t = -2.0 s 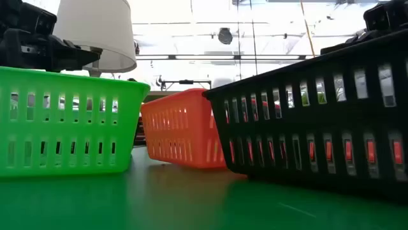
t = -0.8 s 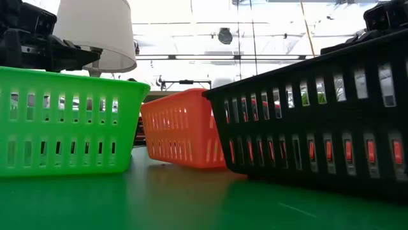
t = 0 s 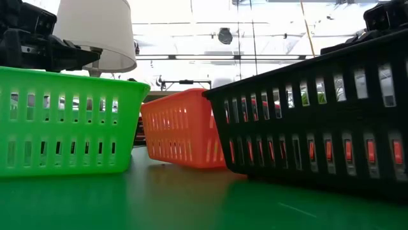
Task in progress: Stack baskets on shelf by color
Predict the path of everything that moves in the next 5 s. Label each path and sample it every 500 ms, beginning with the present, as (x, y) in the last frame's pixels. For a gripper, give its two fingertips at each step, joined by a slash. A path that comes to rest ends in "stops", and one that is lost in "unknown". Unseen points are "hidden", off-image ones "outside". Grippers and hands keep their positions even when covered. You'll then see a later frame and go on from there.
robot's left gripper: (99, 56)/(99, 56) (99, 57)/(99, 56) (99, 56)/(99, 56) (99, 56)/(99, 56) (99, 56)/(99, 56) (99, 57)/(99, 56) (99, 56)/(99, 56) (99, 56)/(99, 56) (99, 56)/(99, 56) (99, 52)/(99, 51) (95, 19)/(95, 18)
robot's right gripper: (323, 61)/(323, 61) (323, 61)/(323, 61) (323, 61)/(323, 61) (323, 61)/(323, 61) (323, 61)/(323, 61) (323, 58)/(323, 58) (322, 50)/(322, 50) outside outside (261, 3)/(261, 3) (259, 27)/(259, 27)

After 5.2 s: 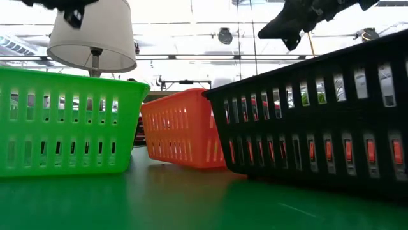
green plastic basket: hidden hidden hidden hidden hidden hidden hidden hidden hidden (235, 98) (240, 60)
robot's left gripper: outside outside (150, 25)/(149, 24) (166, 47)/(165, 46) (164, 38)/(163, 37) (160, 33)/(159, 32) (166, 25)/(165, 24) (168, 23)/(167, 22) (168, 23)/(167, 22) (180, 5)/(179, 4) (185, 14)/(185, 13)
robot's right gripper: (260, 34)/(260, 34) (259, 40)/(259, 40) (255, 74)/(254, 75) (265, 99)/(257, 99) (263, 113)/(252, 107) (258, 125)/(247, 118) (252, 122)/(248, 118) (252, 131)/(244, 125) (244, 122)/(243, 121) (242, 81)/(241, 81) (241, 42)/(240, 42)

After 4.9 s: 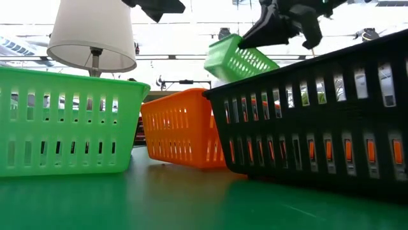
green plastic basket: (240, 65) (240, 40) (238, 48) (246, 69) (252, 78) (252, 83) (252, 83) (252, 85) (252, 86) stops
robot's left gripper: (183, 10)/(183, 9) (190, 29)/(189, 29) (187, 34)/(187, 34) (188, 33)/(187, 33) (189, 32)/(188, 32) (193, 28)/(192, 28) (193, 29)/(192, 29) (192, 30)/(192, 30) stops
robot's right gripper: (241, 46)/(241, 46) (231, 24)/(232, 24) (228, 38)/(228, 38) (238, 63)/(238, 63) (243, 68)/(243, 68) (242, 74)/(242, 74) (243, 74)/(243, 73) (243, 74)/(242, 73) (241, 61)/(241, 59) (224, 60)/(224, 59) (233, 78)/(234, 78)

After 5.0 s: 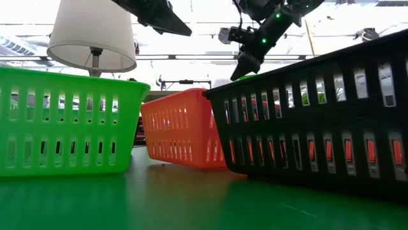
green plastic basket: (255, 87) (254, 87) (253, 86) (251, 84) (249, 81) (249, 80) (252, 79) (253, 80) (254, 82) stops
robot's right gripper: (233, 78)/(234, 78) (239, 58)/(240, 57) (249, 70)/(250, 68) (250, 80)/(250, 79) (244, 75)/(244, 75) (241, 66)/(241, 66) (246, 70)/(246, 70) (247, 72)/(247, 72) (248, 72)/(247, 72) (249, 73)/(247, 72) (251, 74)/(250, 73)

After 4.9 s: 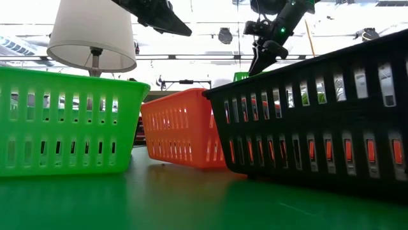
black plastic basket: (88, 139) (88, 139) (88, 139) (88, 139) (88, 139) (88, 139) (91, 137) (94, 135) (130, 69) (163, 30) (192, 32)
robot's left gripper: (190, 33)/(190, 33) (190, 33)/(190, 33) (183, 38)/(182, 38) (133, 54)/(123, 48) (68, 78)/(47, 72) (37, 117)/(17, 118) (41, 133)/(19, 136) (51, 132)/(46, 133) (96, 67)/(95, 67) outside (192, 17)/(192, 17)
robot's right gripper: (251, 74)/(250, 73) (248, 71)/(248, 68) (248, 40)/(248, 41) (265, 51)/(258, 54) (269, 34)/(260, 38) (266, 41)/(258, 44) (265, 41)/(257, 44) (265, 41)/(257, 44) (268, 50)/(260, 51) (272, 58)/(264, 60) (271, 51)/(263, 55)

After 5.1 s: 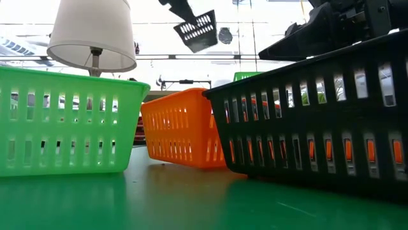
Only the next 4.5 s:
black plastic basket: (198, 32) (203, 64) (206, 77) (207, 83) stops
robot's left gripper: (197, 25)/(197, 25) (206, 59)/(206, 59) (205, 73)/(205, 73) (208, 75)/(208, 75) (207, 75)/(207, 75) (207, 75)/(207, 75) (210, 67)/(210, 69) (202, 24)/(204, 21) outside outside
robot's right gripper: (271, 52)/(263, 56) (272, 55)/(264, 58) (273, 56)/(265, 60) (273, 56)/(265, 60) (273, 56)/(265, 60) (273, 56)/(265, 60) (271, 53)/(263, 56) (268, 43)/(263, 46) (254, 12)/(253, 19) (244, 26)/(245, 30)

